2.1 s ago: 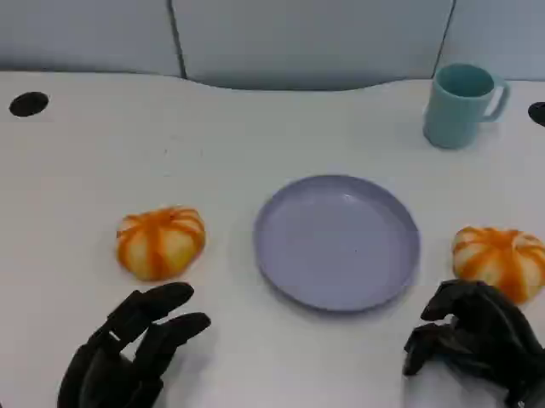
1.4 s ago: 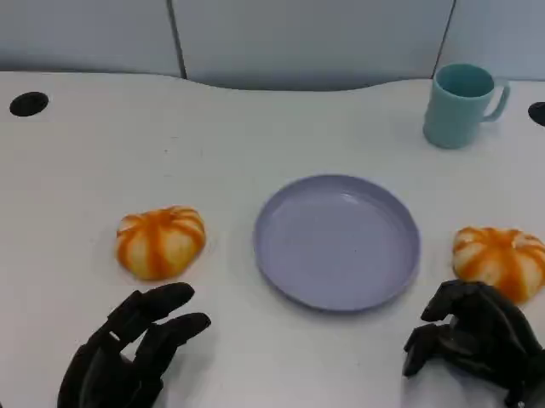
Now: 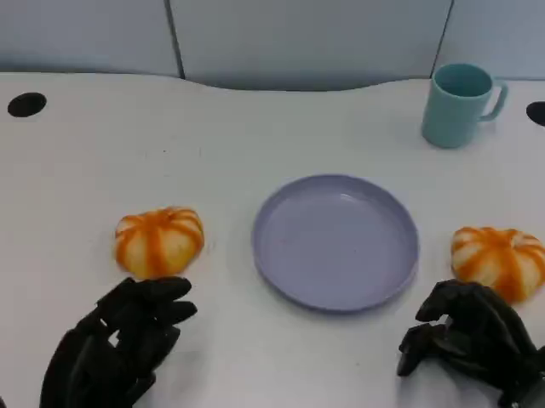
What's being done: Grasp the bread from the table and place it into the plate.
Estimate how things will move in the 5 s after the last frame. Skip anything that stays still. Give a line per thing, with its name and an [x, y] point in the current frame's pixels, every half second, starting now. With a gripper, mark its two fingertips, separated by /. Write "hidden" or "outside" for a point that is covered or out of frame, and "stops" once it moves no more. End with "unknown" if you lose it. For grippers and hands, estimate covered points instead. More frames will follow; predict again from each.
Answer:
left gripper: [195, 309]/[189, 285] [173, 299]/[185, 212] [159, 272]/[180, 166] [156, 269]/[179, 159] [158, 266]/[186, 153] [157, 272]/[186, 159] [157, 272]/[193, 191] [157, 269]/[198, 203] [159, 264]/[193, 212] [161, 260]/[194, 211] [160, 258]/[189, 207]
right gripper: [401, 373]/[418, 318] [397, 373]/[413, 317] [394, 372]/[410, 316] [395, 373]/[411, 317] [397, 375]/[413, 318] [397, 375]/[413, 318] [396, 378]/[412, 321] [397, 379]/[414, 323] [398, 381]/[415, 324] [399, 386]/[415, 329] [399, 387]/[415, 330]

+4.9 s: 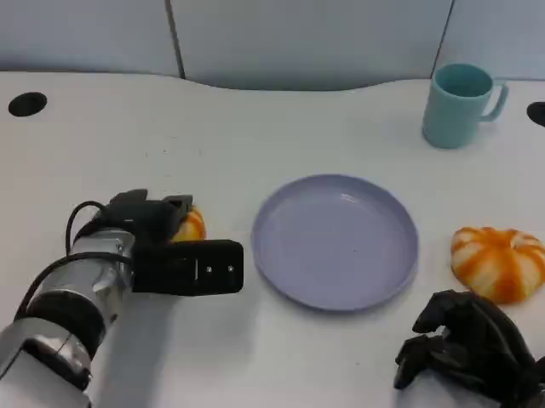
orange striped bread roll: [162, 237] [160, 236] [157, 240] [156, 235] [182, 203] [237, 166] [274, 163] [299, 184] [309, 197] [313, 231] [327, 264]
left gripper: [159, 258]/[189, 207] [158, 258]/[188, 208] [155, 264]/[185, 215] [162, 259]/[188, 211] [194, 227]/[217, 180] [250, 191]/[277, 144] [284, 189]/[316, 147] [305, 210]/[341, 176] [313, 224]/[351, 194] [307, 247]/[355, 202] [311, 253]/[355, 173]
right gripper: [399, 387]/[415, 330] [399, 387]/[415, 330] [400, 388]/[416, 330] [400, 387]/[416, 329] [394, 378]/[407, 319] [383, 361]/[389, 298] [377, 355]/[379, 291] [382, 351]/[387, 287] [388, 347]/[397, 286] stops

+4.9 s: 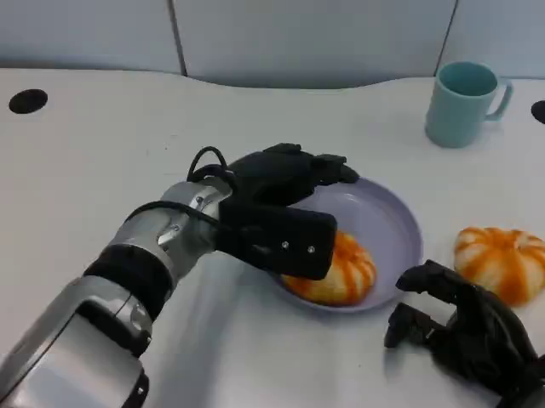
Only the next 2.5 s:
left gripper: [308, 255]/[357, 178] [324, 243]/[350, 153] [201, 273]/[234, 197] [151, 338]/[189, 274] [154, 371]/[193, 315] [159, 368]/[196, 317]
right gripper: [388, 345]/[398, 285] [387, 345]/[397, 285] [387, 346]/[397, 285] [385, 348]/[395, 287] [397, 345]/[407, 284] [418, 338]/[430, 278]

